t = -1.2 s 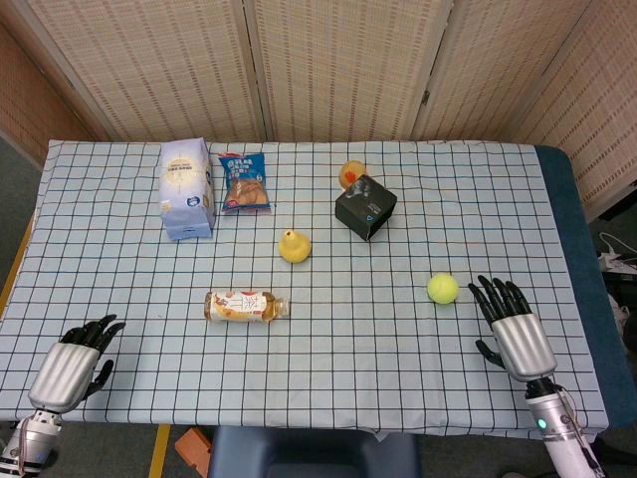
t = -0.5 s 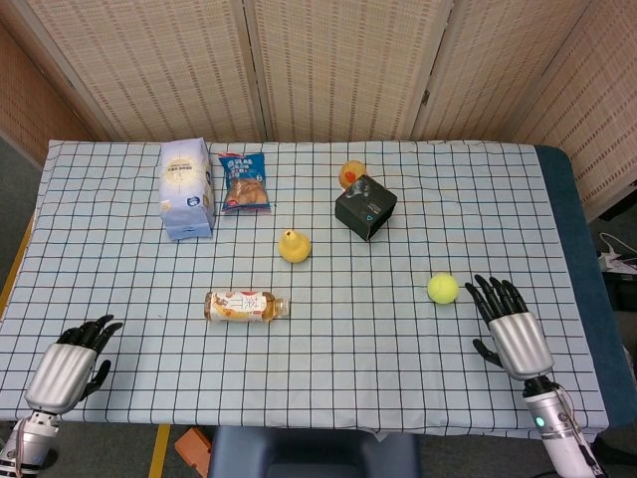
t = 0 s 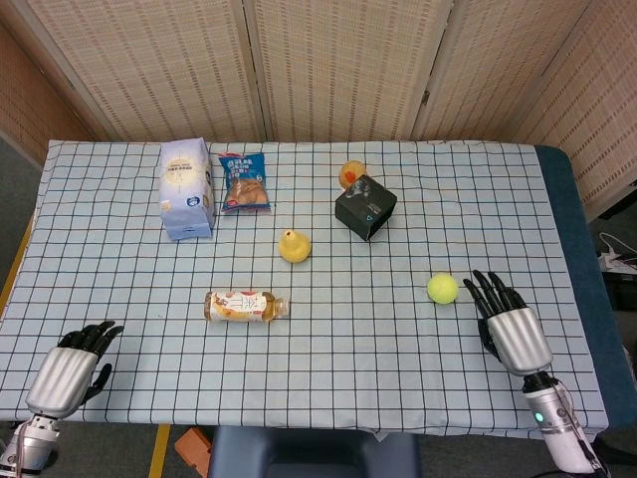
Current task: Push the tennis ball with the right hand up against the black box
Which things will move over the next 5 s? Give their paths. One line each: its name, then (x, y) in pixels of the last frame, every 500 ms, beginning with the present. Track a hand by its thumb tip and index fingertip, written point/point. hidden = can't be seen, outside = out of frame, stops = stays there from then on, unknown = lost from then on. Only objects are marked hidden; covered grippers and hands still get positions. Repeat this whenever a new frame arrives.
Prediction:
yellow tennis ball: (443, 289) (443, 289) (443, 289) (443, 289) (443, 289) (442, 286) (441, 279) (442, 274) (443, 269) (435, 264) (427, 257)
right robot hand: (481, 321)/(464, 279) (477, 319)/(473, 309) (469, 320)/(468, 317) (465, 322)/(465, 319) (456, 316)/(455, 313) (446, 307)/(445, 304) (441, 299)/(440, 296) (438, 292)/(437, 289) (436, 289)/(435, 286) (428, 283)/(428, 280) (420, 276)/(420, 273)

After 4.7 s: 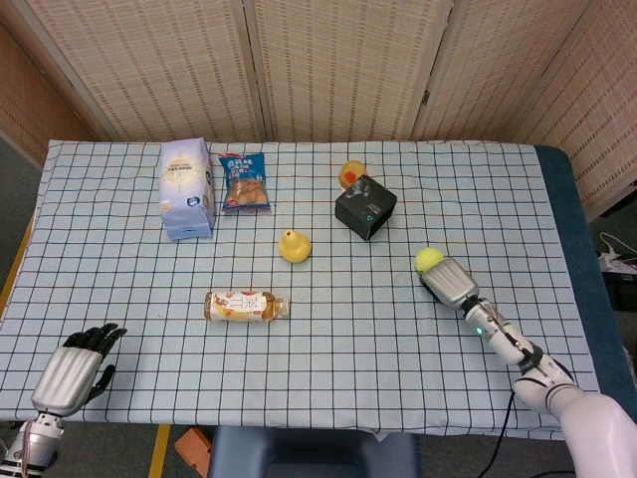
yellow tennis ball: (430, 262) (424, 254) (417, 245) (410, 241) (404, 235) (399, 232) (387, 221) (383, 217) hidden hidden hidden
left robot hand: (112, 365)/(127, 330) (112, 365)/(127, 330) (110, 363)/(125, 328) (107, 361)/(121, 326) stops
right robot hand: (424, 280)/(424, 277) (417, 273)/(417, 270) (409, 266)/(409, 262) (402, 260)/(402, 256) (396, 254)/(396, 250) (394, 250)/(394, 246) (398, 262)/(386, 241) (397, 265)/(377, 232) (395, 267)/(375, 227) (400, 268)/(379, 225) (408, 268)/(385, 226)

